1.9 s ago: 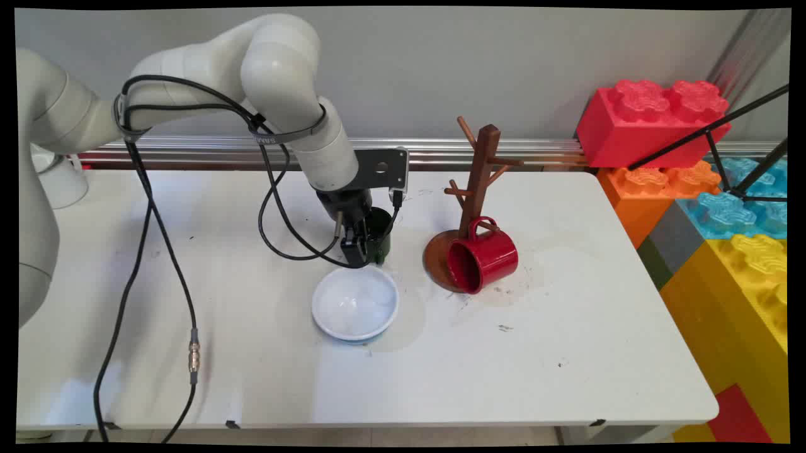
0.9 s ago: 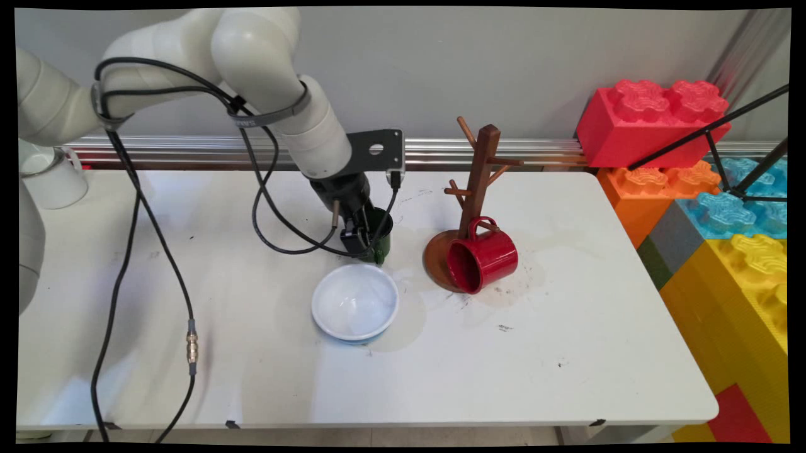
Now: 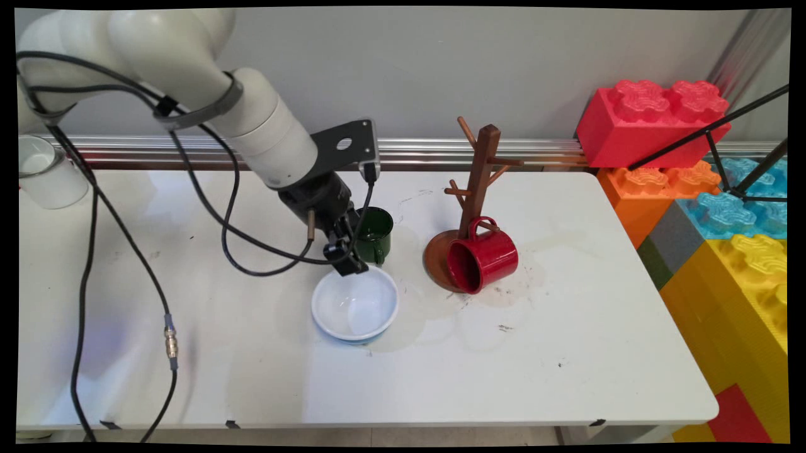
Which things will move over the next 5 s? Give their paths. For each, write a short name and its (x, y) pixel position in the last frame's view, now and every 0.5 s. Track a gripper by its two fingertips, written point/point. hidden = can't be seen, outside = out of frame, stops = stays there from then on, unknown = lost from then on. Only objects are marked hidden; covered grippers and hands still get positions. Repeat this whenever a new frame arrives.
robot gripper: (359, 271)/(358, 233) (386, 281)/(380, 242) (414, 286)/(404, 247) (442, 289)/(427, 250) (457, 290)/(440, 251) (472, 290)/(454, 252) (489, 291)/(469, 253) (505, 291)/(484, 253) (516, 288)/(495, 252) (519, 285)/(498, 250) (517, 282)/(500, 253)

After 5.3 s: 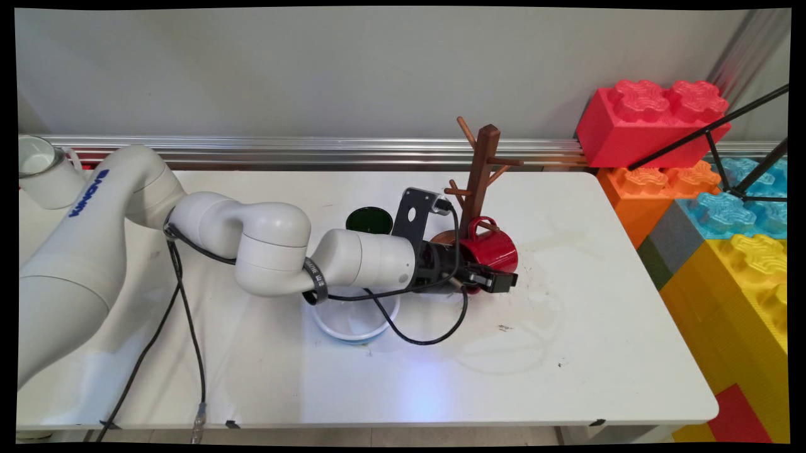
red mug: (484, 258) (480, 257) (481, 257) (488, 258) (499, 260) (512, 270) (514, 279) (509, 283) (498, 287) (486, 290) (463, 288)
robot gripper: (515, 279)/(501, 257) (501, 274)/(497, 268) (500, 272)/(496, 267) (507, 272)/(504, 267) (518, 272)/(514, 267) (529, 284)/(526, 279) (532, 297)/(528, 291) (525, 305)/(522, 299) (511, 311)/(508, 305) (496, 317)/(493, 311) (471, 318)/(469, 312)

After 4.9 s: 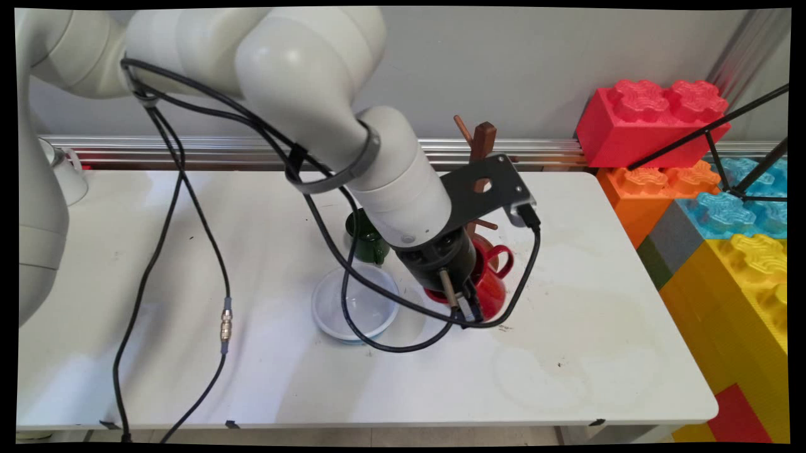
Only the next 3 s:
red mug: (466, 287) (443, 294) (442, 308) (444, 319) (448, 326) (453, 332) (456, 336)
robot gripper: (474, 317)/(472, 311) (452, 325)/(451, 319) (452, 338)/(451, 332) (456, 351)/(453, 340) (462, 363)/(455, 338) (468, 374)/(457, 335) (472, 381)/(458, 333)

